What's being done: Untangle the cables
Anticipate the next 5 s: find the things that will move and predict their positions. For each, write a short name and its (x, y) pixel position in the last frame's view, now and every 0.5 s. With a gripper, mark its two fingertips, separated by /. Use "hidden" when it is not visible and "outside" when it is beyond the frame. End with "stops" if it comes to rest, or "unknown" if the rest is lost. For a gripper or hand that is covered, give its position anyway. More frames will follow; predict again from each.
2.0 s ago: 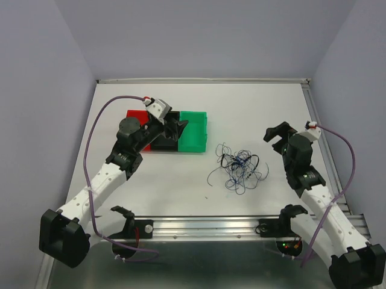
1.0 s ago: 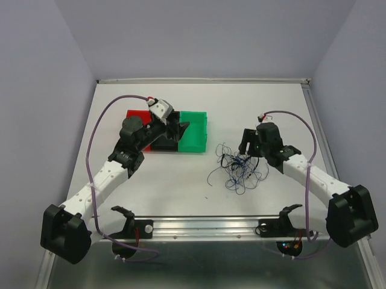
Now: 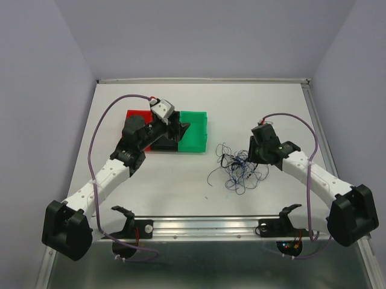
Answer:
thin white cable: (246, 167) (245, 161) (241, 121) (246, 96) (241, 90) (235, 103) (217, 104) (203, 105) (188, 114) (194, 114) (193, 127)
robot's left gripper: (175, 111)/(190, 123) (178, 113)/(192, 126) (187, 117)/(198, 131) (225, 130)/(230, 149) (238, 136)/(244, 151) (222, 122)/(234, 135) (174, 105)/(189, 116) (150, 107)/(167, 113) (150, 108)/(166, 113) stops
robot's right gripper: (249, 158)/(256, 159) (248, 145)/(248, 145) (244, 94)/(244, 94) (253, 67)/(253, 67) (254, 66)/(254, 66) (241, 84)/(241, 84) (227, 81)/(227, 81) (209, 83)/(209, 83) (192, 90)/(192, 90) (198, 93)/(198, 93) (195, 115)/(195, 115)

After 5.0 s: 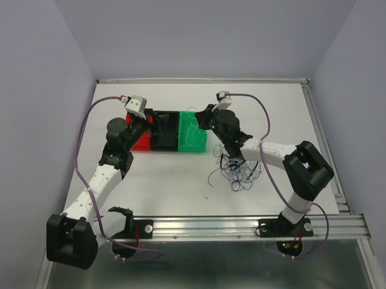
thin white cable: (242, 169) (242, 169) (242, 169) (242, 169) (242, 169) (242, 169) (244, 167) (248, 163) (253, 155) (256, 144) (255, 143)
tangled thin blue cables: (237, 168) (237, 168) (237, 168) (237, 168) (237, 168) (237, 168) (239, 167) (244, 163) (249, 155) (251, 146) (247, 145)
robot's left gripper: (153, 109)/(168, 115) (153, 110)/(169, 115) (155, 110)/(170, 117) (181, 123)/(194, 136) (199, 137)/(208, 152) (218, 143)/(225, 157) (218, 150)/(224, 164) (228, 154)/(232, 169) (237, 160)/(238, 165) (234, 160)/(234, 160) (229, 153)/(229, 153)
robot's right gripper: (196, 113)/(196, 113) (192, 127)/(192, 127) (190, 123)/(201, 123) (214, 140)/(226, 140) (237, 161)/(248, 163) (244, 168)/(254, 170) (253, 159)/(253, 159) (267, 150)/(267, 150) (273, 127)/(273, 127) (291, 110)/(291, 110) (297, 108)/(297, 108)

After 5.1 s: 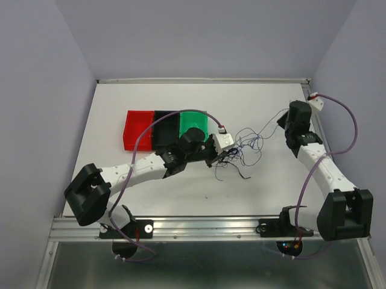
thin white cable: (255, 143) (251, 148) (240, 150) (242, 147) (249, 144) (264, 143) (259, 146) (254, 146) (247, 145) (252, 141) (271, 139)
flat black cable: (232, 164) (229, 161) (226, 159) (224, 155) (222, 152) (221, 152) (221, 151) (222, 150) (224, 148) (219, 142) (213, 138)
tangled thin blue cables: (245, 146) (236, 154) (230, 154) (230, 150) (235, 146) (245, 146) (246, 150) (244, 149) (241, 149) (238, 147) (235, 147)
robot's left gripper: (227, 154)/(227, 154) (227, 154)/(227, 154) (227, 150)/(227, 150) (223, 148)/(223, 148) (221, 143)/(221, 143) (218, 142)/(218, 142) (217, 140)/(217, 140) (219, 138)/(219, 138) (225, 139)/(225, 139) (216, 132)/(216, 132) (199, 119)/(199, 119)
robot's right gripper: (286, 116)/(287, 116) (261, 121)/(274, 123) (238, 145)/(250, 142) (235, 150)/(235, 150) (265, 126)/(265, 126) (314, 126)/(314, 126) (280, 123)/(297, 132) (248, 142)/(260, 139) (228, 145)/(238, 140) (239, 134)/(239, 134) (288, 133)/(288, 133)

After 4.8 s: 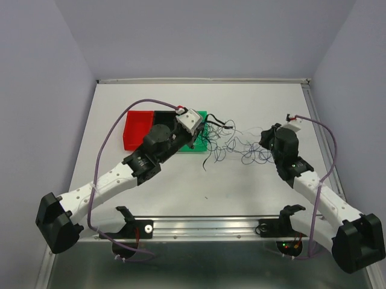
thin white cable: (261, 136) (283, 142) (306, 149) (316, 151) (316, 151) (316, 151) (316, 151) (314, 144) (308, 128) (284, 99) (229, 87)
flat black cable: (213, 134) (213, 142) (214, 151) (217, 155) (218, 163) (218, 165) stops
tangled thin blue cables: (236, 144) (234, 149) (231, 154) (233, 156) (235, 157) (236, 158) (236, 158) (235, 158) (235, 158) (231, 159) (230, 160)
robot's left gripper: (204, 123)/(204, 123) (198, 118)/(198, 118) (213, 135)/(213, 135) (222, 140)/(222, 140) (222, 144)/(226, 151) (224, 144)/(228, 153) (226, 146)/(230, 155) (226, 147)/(230, 156) (219, 130)/(226, 140) (179, 102)/(192, 111) (162, 97)/(175, 102)
robot's right gripper: (264, 132)/(264, 132) (308, 142)/(308, 142) (253, 137)/(269, 140) (257, 133)/(275, 140) (305, 148)/(318, 166) (321, 155)/(328, 174) (316, 147)/(322, 162) (319, 154)/(319, 154) (309, 125)/(309, 125) (292, 89)/(292, 89) (233, 76)/(233, 76)

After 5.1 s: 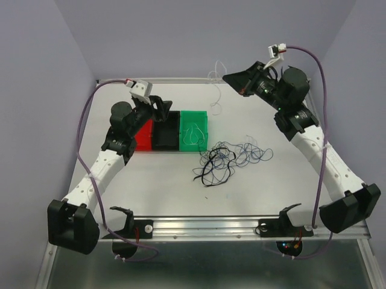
thin white cable: (217, 85) (187, 99) (193, 109) (192, 119) (195, 129) stops
flat black cable: (216, 166) (216, 166) (216, 166) (216, 166) (216, 166) (216, 166) (216, 166) (216, 166) (216, 164) (215, 155) (211, 148)
robot's left gripper: (158, 96)/(171, 101) (137, 91)/(151, 92) (140, 91)/(154, 91) (144, 91)/(157, 93) (153, 93)/(166, 96) (158, 94)/(171, 98) (194, 117)/(205, 128) (216, 141)/(222, 155) (218, 151)/(218, 151) (219, 134)/(219, 134) (214, 129)/(214, 129)
robot's right gripper: (224, 76)/(224, 76) (191, 85)/(191, 85) (197, 96)/(197, 96) (195, 109)/(195, 109) (197, 130)/(197, 130) (193, 126)/(201, 125) (221, 135)/(238, 135) (258, 128)/(276, 136) (265, 130)/(282, 138) (237, 132)/(255, 133) (211, 146)/(223, 136)

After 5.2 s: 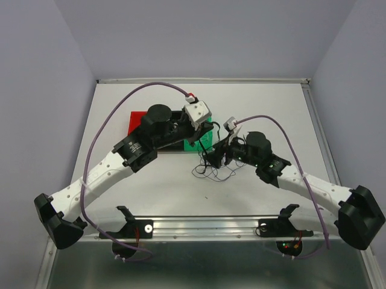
flat black cable: (209, 146) (195, 123) (191, 121) (202, 136) (205, 143) (212, 137) (214, 139) (215, 142) (207, 141) (191, 137) (175, 132)
robot's left gripper: (213, 126)/(213, 126) (196, 93)/(196, 93) (148, 74)/(148, 74) (190, 118)/(190, 118) (201, 131)/(201, 131) (206, 137)/(206, 137) (208, 139)/(209, 142) (210, 142)/(211, 147) (212, 145)/(213, 147) (194, 124)/(194, 124) (160, 92)/(160, 92)
robot's right gripper: (202, 158)/(210, 148) (193, 161)/(195, 156) (194, 153)/(194, 153) (197, 143)/(197, 143) (202, 131)/(202, 131) (209, 128)/(209, 128) (207, 127)/(207, 127) (203, 129)/(203, 129) (202, 129)/(202, 129) (203, 129)/(209, 121) (203, 129)/(210, 121)

